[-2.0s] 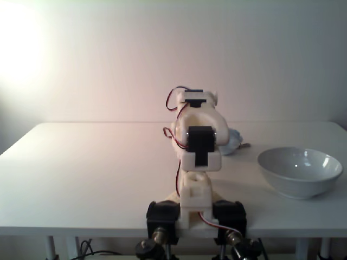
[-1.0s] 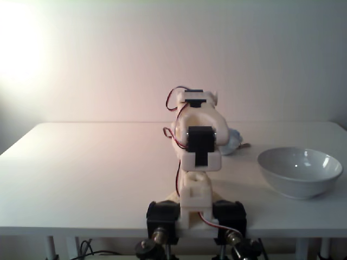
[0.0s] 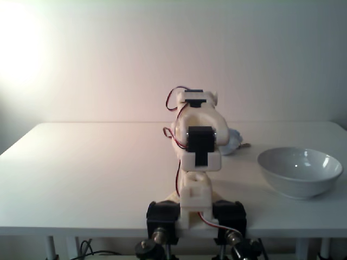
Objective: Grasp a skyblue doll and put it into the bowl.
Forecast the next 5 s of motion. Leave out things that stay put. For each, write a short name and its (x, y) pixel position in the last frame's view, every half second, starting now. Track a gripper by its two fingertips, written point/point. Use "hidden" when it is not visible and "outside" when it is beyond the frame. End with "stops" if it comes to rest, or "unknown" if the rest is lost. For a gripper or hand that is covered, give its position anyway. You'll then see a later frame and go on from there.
white robot gripper: (194, 162)/(189, 162) (194, 162)/(189, 162) (194, 162)/(189, 162) (195, 156)/(184, 154) (197, 136)/(156, 112) (212, 115)/(163, 86) (221, 87)/(179, 64) (239, 89)/(197, 67) (239, 113)/(196, 87) (238, 134)/(197, 103) (240, 152)/(195, 118)

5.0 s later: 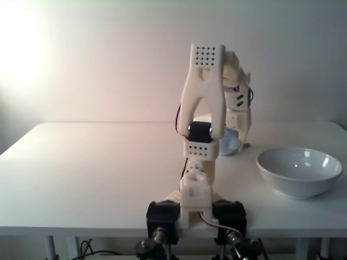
sky-blue plush doll: (227, 141) (227, 141) (223, 140) (222, 140) (227, 118) (231, 97) (248, 89) (274, 99) (300, 116) (300, 127) (298, 166)
white robot gripper: (240, 152)/(195, 118) (242, 150)/(197, 123) (232, 147)/(219, 145) (232, 147)/(221, 146) (238, 124)/(227, 122) (244, 100)/(232, 98) (265, 94)/(252, 90) (293, 105)/(279, 99) (317, 125)/(304, 118) (318, 136)/(304, 129) (318, 138)/(278, 93)

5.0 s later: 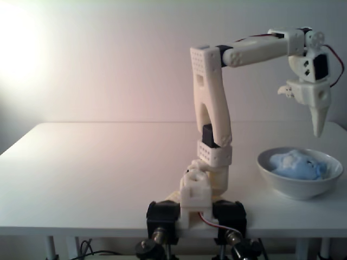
white robot gripper: (318, 138)/(278, 93) (308, 120)/(278, 99) (264, 90)/(244, 84) (215, 69)/(201, 67) (196, 92)/(184, 90) (194, 139)/(183, 136) (193, 155)/(184, 153) (193, 157)/(185, 155) (193, 159)/(185, 158) stops

